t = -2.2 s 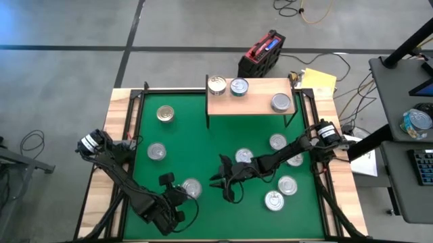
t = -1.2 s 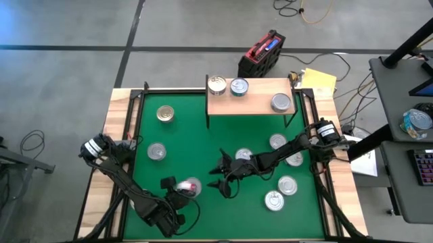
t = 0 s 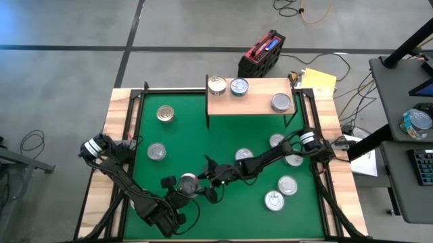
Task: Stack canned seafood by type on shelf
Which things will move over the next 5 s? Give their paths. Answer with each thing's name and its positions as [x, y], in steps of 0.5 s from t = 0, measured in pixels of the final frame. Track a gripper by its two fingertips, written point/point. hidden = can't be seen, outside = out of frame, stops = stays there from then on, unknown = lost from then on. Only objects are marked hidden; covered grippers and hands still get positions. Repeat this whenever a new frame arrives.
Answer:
red-labeled seafood can: [189, 185] [189, 185] [190, 184] [197, 179] [216, 166] [230, 155] [232, 146] [235, 145] [236, 143] stops
robot's left gripper: [186, 194]/[186, 194] [186, 195]/[186, 195] [187, 194]/[187, 194] [187, 193]/[187, 193] [194, 184]/[194, 184] [198, 162]/[198, 162] [206, 152]/[206, 152] [214, 152]/[214, 152] [224, 149]/[222, 154] [228, 146]/[226, 148] [232, 143]/[230, 143]
robot's right gripper: [194, 193]/[195, 180] [191, 192]/[192, 182] [193, 188]/[193, 183] [196, 185]/[197, 179] [219, 170]/[219, 165] [234, 158]/[234, 155] [236, 147]/[236, 145] [238, 149]/[238, 148] [239, 146]/[239, 146] stops

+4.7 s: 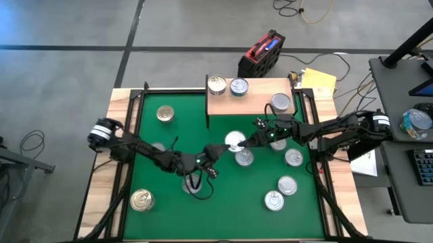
red-labeled seafood can: [235, 141] [235, 141] [232, 139] [229, 137] [225, 127] [221, 117] [220, 114] [219, 111] stops
robot's left gripper: [230, 145]/[227, 147] [232, 142]/[230, 143] [230, 140]/[229, 141] [226, 139]/[226, 141] [216, 129]/[216, 133] [217, 117]/[217, 121] [220, 114]/[219, 118] [217, 111]/[216, 114] [216, 109]/[216, 114] stops
robot's right gripper: [238, 145]/[238, 145] [238, 145]/[238, 145] [238, 143]/[237, 144] [241, 149]/[239, 148] [245, 155]/[241, 152] stops

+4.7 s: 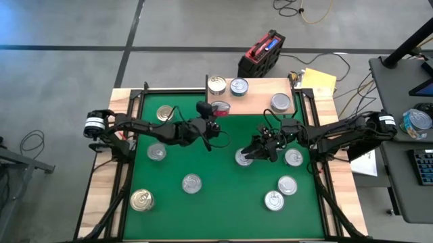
robot's left gripper: [218, 106]/[218, 112] [216, 107]/[217, 113] [218, 106]/[218, 114] [217, 103]/[219, 112] [216, 105]/[218, 114] [213, 102]/[216, 111] [212, 103]/[216, 112] [211, 106]/[214, 115] [210, 106]/[213, 115] [217, 125]/[217, 125] [216, 115]/[216, 115]

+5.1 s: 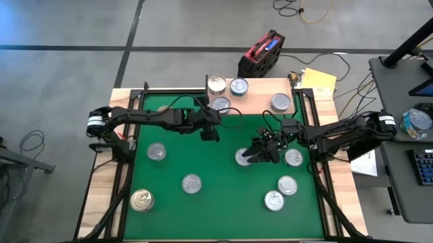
robot's left gripper: [214, 112]/[214, 112] [217, 118]/[217, 118] [226, 109]/[226, 109] [227, 109]/[227, 109] [225, 112]/[225, 112] [214, 114]/[214, 114] [216, 114]/[216, 114] [217, 112]/[217, 112] [218, 111]/[218, 111] [215, 107]/[215, 107] [217, 105]/[217, 105]
robot's right gripper: [248, 161]/[242, 156] [248, 162]/[243, 157] [248, 161]/[243, 156] [246, 159]/[243, 156] [239, 140]/[240, 138] [240, 123]/[240, 123] [239, 104]/[239, 104] [231, 100]/[231, 100] [227, 101]/[227, 101] [227, 106]/[227, 106] [225, 107]/[225, 107]

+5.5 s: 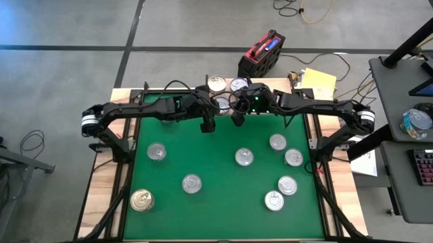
robot's left gripper: [218, 107]/[218, 107] [219, 109]/[219, 109] [216, 107]/[216, 107] [216, 105]/[216, 105] [224, 115]/[224, 115] [224, 112]/[224, 112] [224, 117]/[224, 117] [219, 112]/[219, 112] [219, 111]/[219, 111] [223, 120]/[223, 120] [213, 124]/[213, 124]
robot's right gripper: [229, 105]/[229, 105] [237, 105]/[237, 105] [240, 105]/[240, 105] [239, 106]/[239, 106] [239, 106]/[240, 106] [239, 106]/[239, 106] [239, 107]/[239, 107] [239, 107]/[239, 107] [240, 108]/[240, 108] [245, 99]/[245, 99] [245, 99]/[245, 99]

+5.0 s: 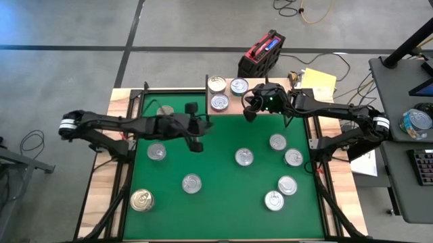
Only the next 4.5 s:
robot's left gripper: [213, 124]/[213, 124] [206, 125]/[206, 125] [204, 122]/[204, 122] [203, 121]/[203, 121] [203, 121]/[203, 121] [203, 121]/[203, 121] [202, 123]/[202, 123] [202, 133]/[202, 133] [202, 142]/[202, 142] [202, 150]/[202, 150]
robot's right gripper: [245, 99]/[245, 99] [243, 97]/[243, 97] [240, 89]/[240, 89] [238, 89]/[238, 89] [239, 88]/[239, 88] [239, 87]/[239, 87] [238, 87]/[238, 87] [238, 103]/[238, 103] [238, 127]/[238, 127] [245, 147]/[245, 147]

